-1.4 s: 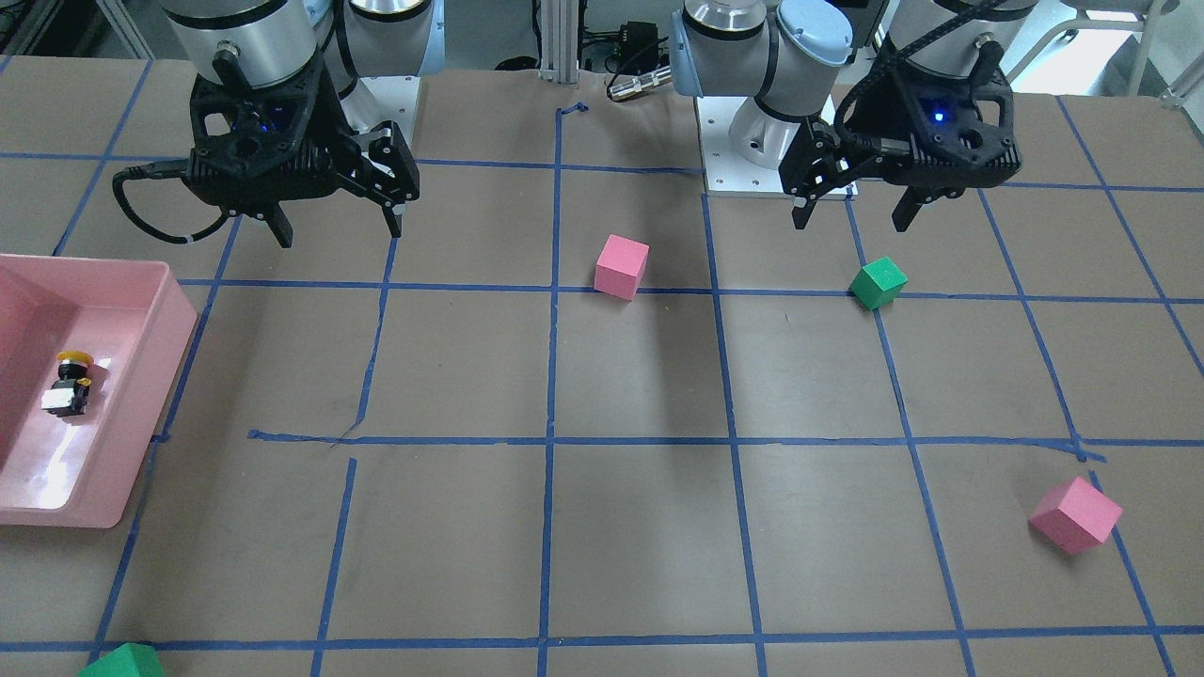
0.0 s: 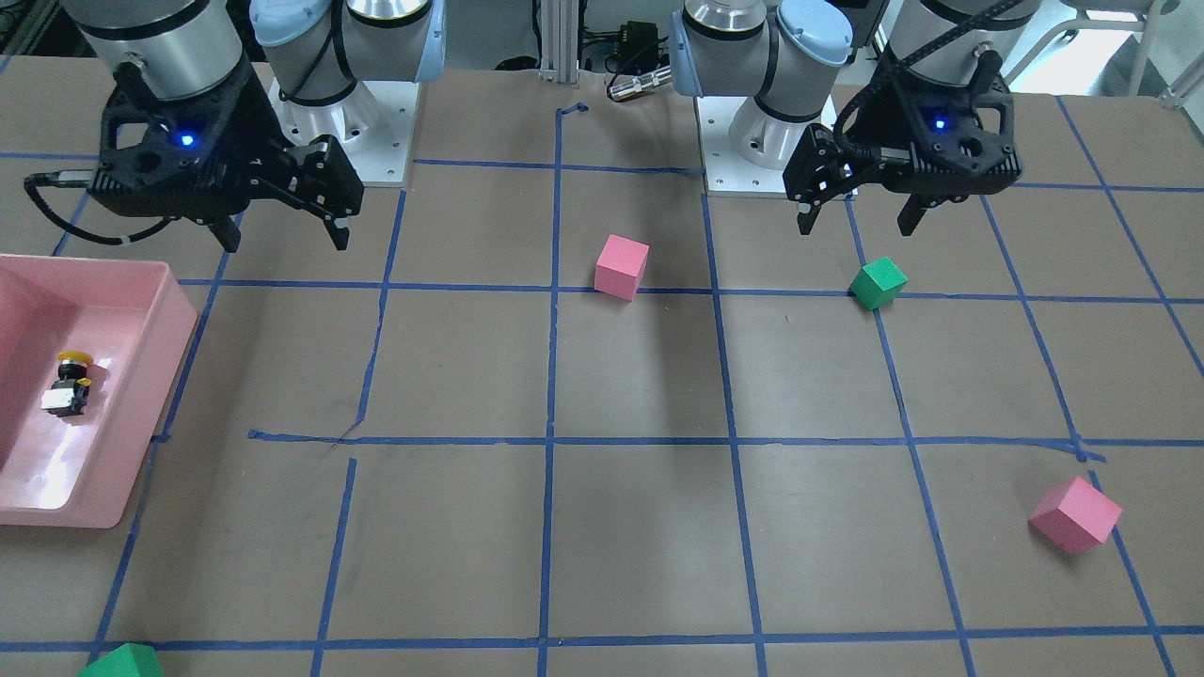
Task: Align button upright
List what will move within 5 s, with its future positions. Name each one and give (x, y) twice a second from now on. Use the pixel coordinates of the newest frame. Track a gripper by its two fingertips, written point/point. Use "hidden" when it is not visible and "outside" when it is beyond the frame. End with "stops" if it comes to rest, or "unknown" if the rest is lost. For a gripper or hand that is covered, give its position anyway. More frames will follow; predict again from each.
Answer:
robot's left gripper: (898, 229)/(806, 230) (901, 238)/(808, 239) (899, 245)/(807, 246) (878, 260)/(792, 261) (876, 259)/(791, 260) (874, 259)/(788, 260) (871, 261)/(786, 260) (868, 259)/(782, 258) (865, 254)/(779, 250) (867, 250)/(781, 245) (866, 236)/(779, 231)
robot's right gripper: (338, 243)/(240, 245) (174, 268)/(84, 258) (75, 327)/outside (48, 368)/outside (58, 378)/outside (66, 375)/outside (59, 388)/outside (77, 400)/outside (84, 402)/(6, 416) (98, 398)/(22, 412) (100, 396)/(25, 409)

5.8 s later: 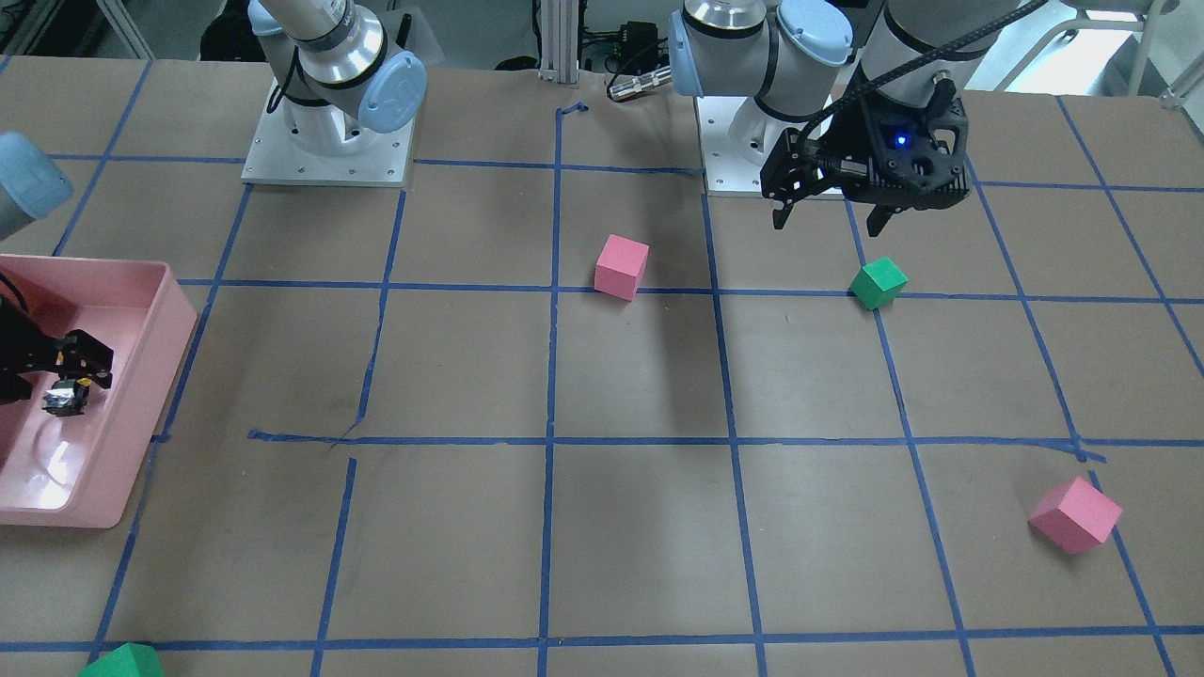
yellow-capped push button: (68, 385) (68, 385) (68, 385) (68, 385) (68, 385) (68, 385) (65, 385) (50, 383) (36, 381) (22, 377) (23, 368)
robot's right gripper: (108, 384)/(35, 394) (112, 381)/(39, 390) (108, 375)/(34, 384) (108, 383)/(34, 393) (117, 390)/(45, 399) (118, 390)/(47, 398) (115, 390)/(48, 397) (98, 395)/(67, 398) (88, 396)/(56, 398) (28, 394)/outside (25, 385)/outside

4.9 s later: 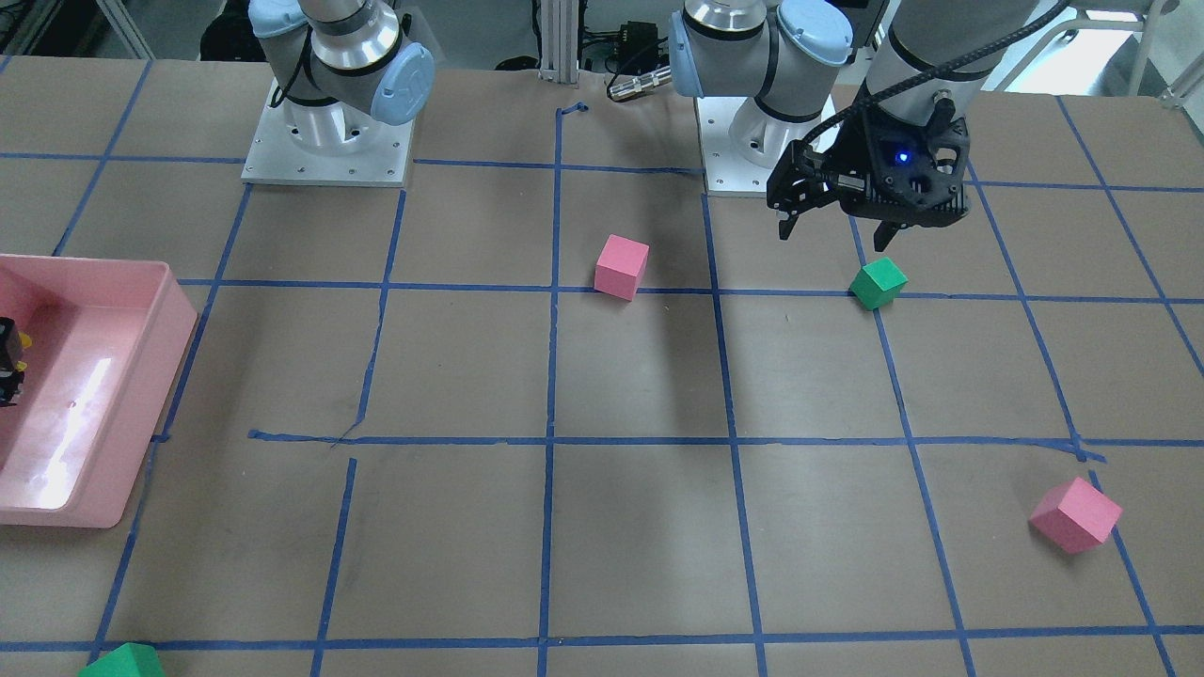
yellow-capped push button: (9, 365) (145, 392) hidden hidden hidden hidden hidden (564, 429) (564, 422) stops
robot's left gripper: (873, 245)/(786, 236) (892, 266)/(802, 259) (880, 271)/(794, 267) (884, 266)/(798, 261) (876, 274)/(791, 269) (876, 276)/(792, 271) (871, 287)/(788, 282) (867, 290)/(785, 285) (870, 289)/(787, 283) (863, 292)/(781, 285) (855, 292)/(776, 287)
robot's right gripper: (20, 385)/outside (150, 401)/(110, 399) (377, 409)/(342, 404) (518, 409)/(486, 407) (574, 407)/(544, 408) (572, 422)/(542, 422) (579, 434)/(549, 433) (578, 429)/(549, 428) (581, 421)/(549, 420) (596, 416)/(543, 416) (564, 384)/(490, 386)

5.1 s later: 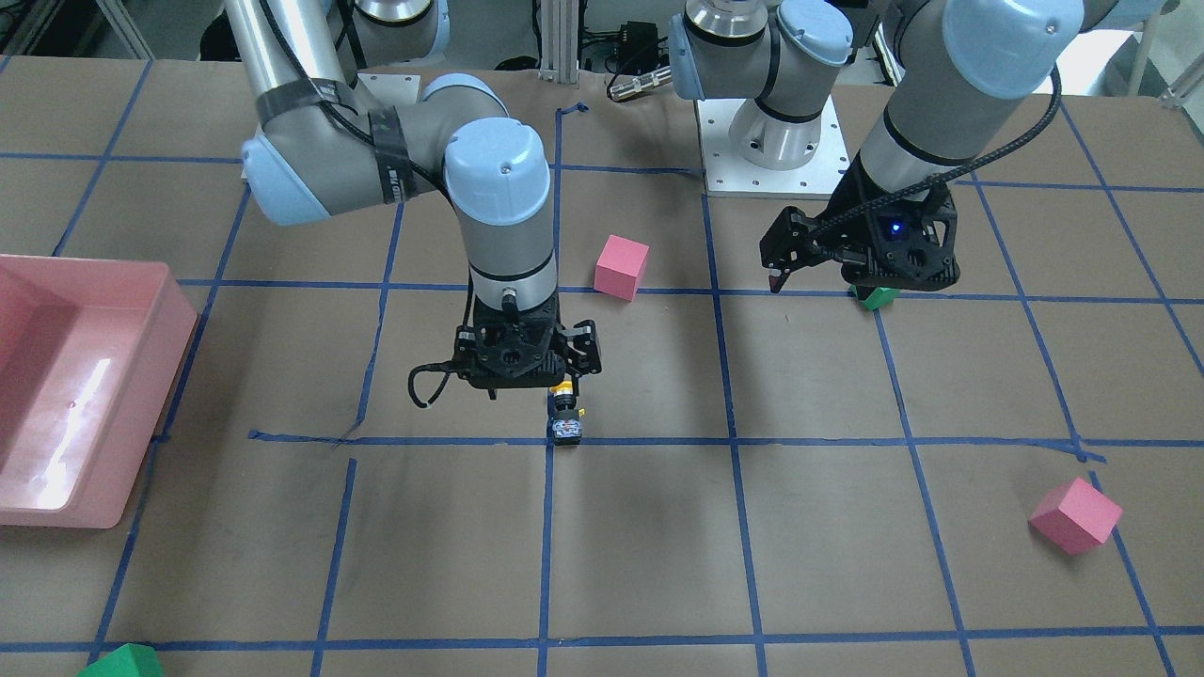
robot's left gripper: (855, 293)/(776, 288) (837, 316)/(758, 310) (727, 346)/(650, 339) (665, 366)/(594, 360) (629, 381)/(562, 374) (618, 393)/(553, 386) (613, 405)/(549, 397) (608, 413)/(545, 405) (592, 417)/(551, 412) (584, 423)/(555, 421) (576, 427)/(547, 431)
robot's right gripper: (545, 373)/(468, 375) (430, 274)/(342, 269) (371, 228)/(272, 218) (360, 224)/(257, 229) (351, 218)/(244, 227) stops

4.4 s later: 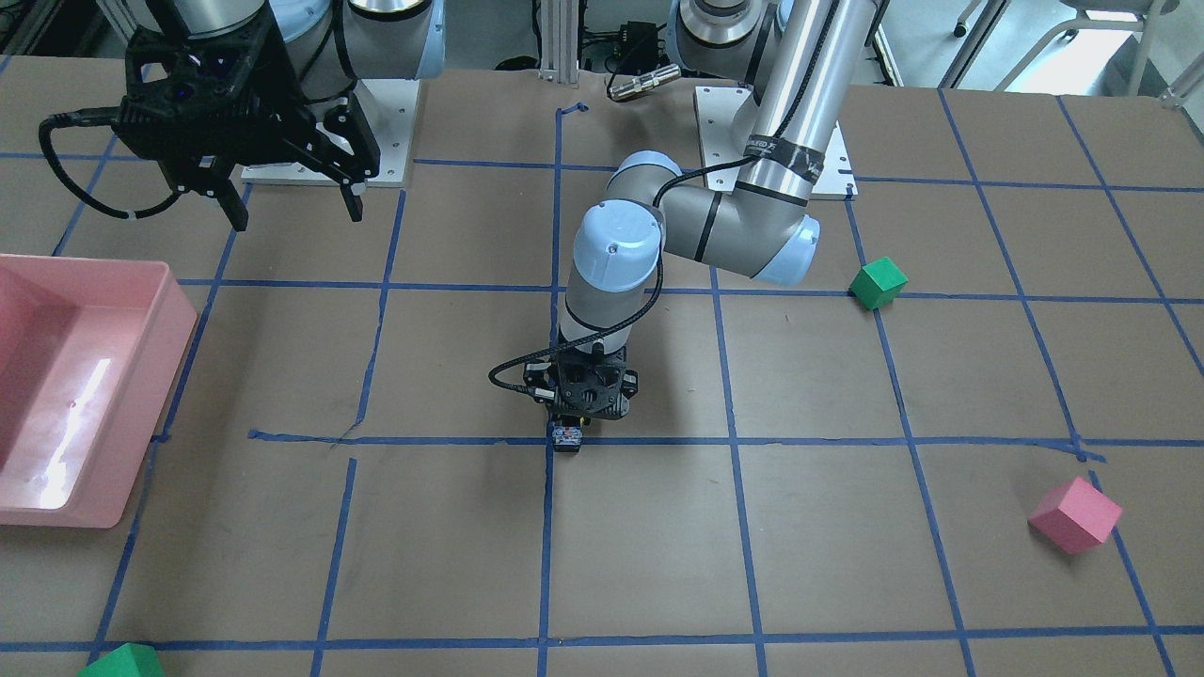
yellow-capped push button: (566, 423) (562, 427) (558, 431) (553, 434) (555, 414) (558, 394) (559, 384) stops
robot's left gripper: (584, 423)/(556, 420) (578, 427)/(549, 428) (576, 433)/(555, 448) (560, 426)/(549, 449) (562, 402)/(555, 426) (558, 378)/(554, 404) (558, 368)/(553, 393) (558, 367)/(553, 392) (559, 369)/(554, 394) (566, 364)/(557, 408) (602, 382)/(592, 434)

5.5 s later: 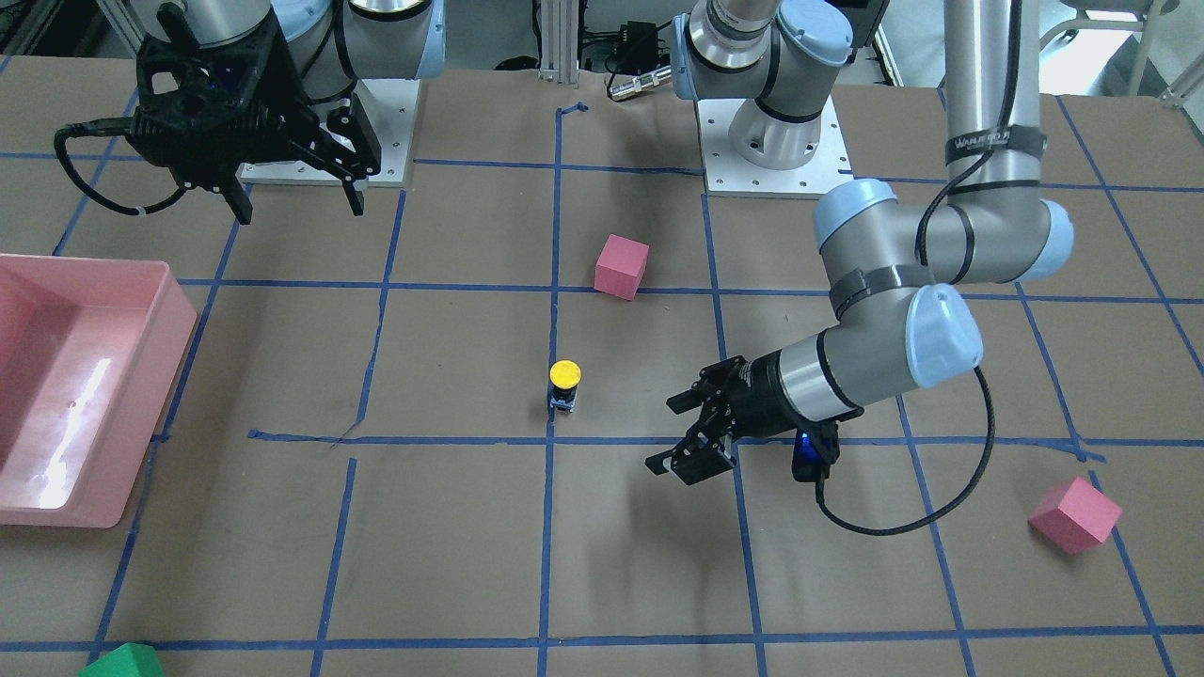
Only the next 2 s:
robot's left gripper: (668, 410)/(650, 467) (787, 402)/(748, 446) (921, 351)/(850, 369) (980, 273)/(890, 282) (953, 227)/(862, 230)
robot's right gripper: (356, 210)/(254, 218) (356, 210)/(254, 218) (356, 212)/(253, 221) (353, 227)/(248, 236) (351, 242)/(245, 251)

